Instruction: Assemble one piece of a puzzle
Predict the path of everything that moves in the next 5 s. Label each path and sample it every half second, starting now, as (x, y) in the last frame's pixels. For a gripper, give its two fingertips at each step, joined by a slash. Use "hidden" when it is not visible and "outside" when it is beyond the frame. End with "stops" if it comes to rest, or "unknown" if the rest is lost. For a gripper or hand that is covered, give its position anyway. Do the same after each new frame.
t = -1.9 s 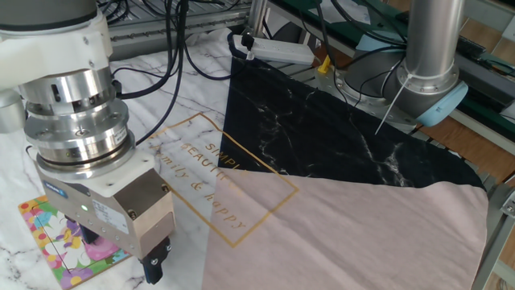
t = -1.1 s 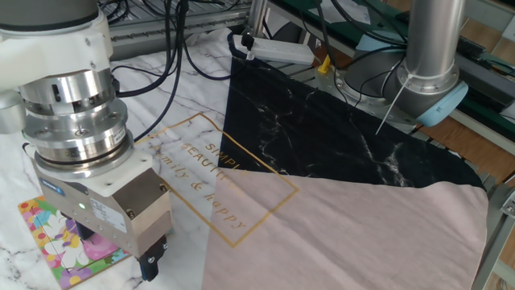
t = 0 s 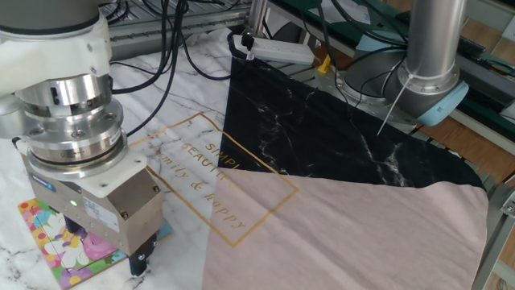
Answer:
robot gripper with black fingers: (75, 231)/(137, 274) (80, 232)/(142, 274) (93, 220)/(154, 260) (97, 211)/(156, 250) (92, 213)/(152, 251) (93, 216)/(154, 255) (95, 220)/(156, 258) (96, 222)/(157, 260) (98, 219)/(158, 257) (90, 228)/(153, 268) (76, 242)/(142, 284)

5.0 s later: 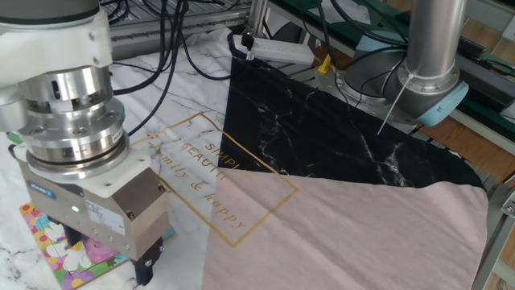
robot gripper with black fingers: (76, 242)/(142, 284) (71, 248)/(139, 288) (73, 248)/(141, 288) (76, 246)/(143, 286) (79, 244)/(146, 284) (84, 241)/(150, 280) (91, 234)/(156, 273) (111, 213)/(172, 247) (114, 212)/(175, 245) (112, 216)/(172, 250) (110, 219)/(170, 253)

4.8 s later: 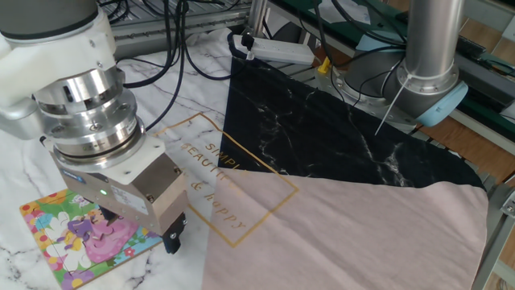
robot gripper with black fingers: (110, 217)/(171, 252) (109, 221)/(170, 255) (107, 222)/(169, 255) (109, 222)/(172, 255) (112, 227)/(175, 261) (113, 230)/(175, 265) (113, 230)/(175, 266) (111, 231)/(173, 267) (109, 235)/(171, 271) (106, 241)/(169, 279) (105, 241)/(169, 280)

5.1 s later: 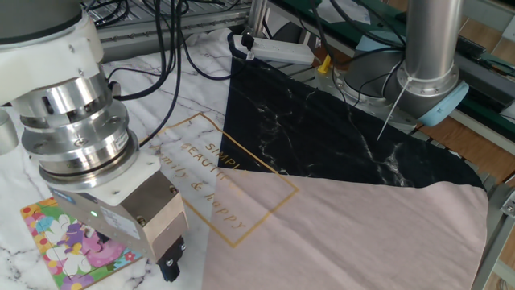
robot gripper with black fingers: (105, 241)/(170, 280) (84, 241)/(151, 282) (64, 246)/(134, 288) (56, 251)/(127, 288) (58, 254)/(129, 288) (62, 253)/(131, 288) (65, 250)/(133, 288) (65, 243)/(133, 283) (66, 236)/(133, 277) (69, 232)/(135, 273) (73, 231)/(139, 272)

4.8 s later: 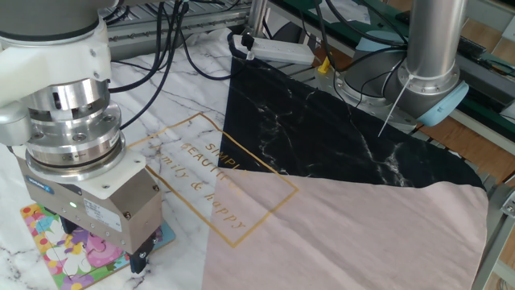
robot gripper with black fingers: (71, 231)/(137, 271) (77, 232)/(143, 273) (82, 233)/(149, 274) (83, 236)/(150, 278) (80, 243)/(146, 287) (79, 246)/(144, 288) (77, 249)/(143, 288) (76, 251)/(142, 288) (78, 250)/(141, 288) stops

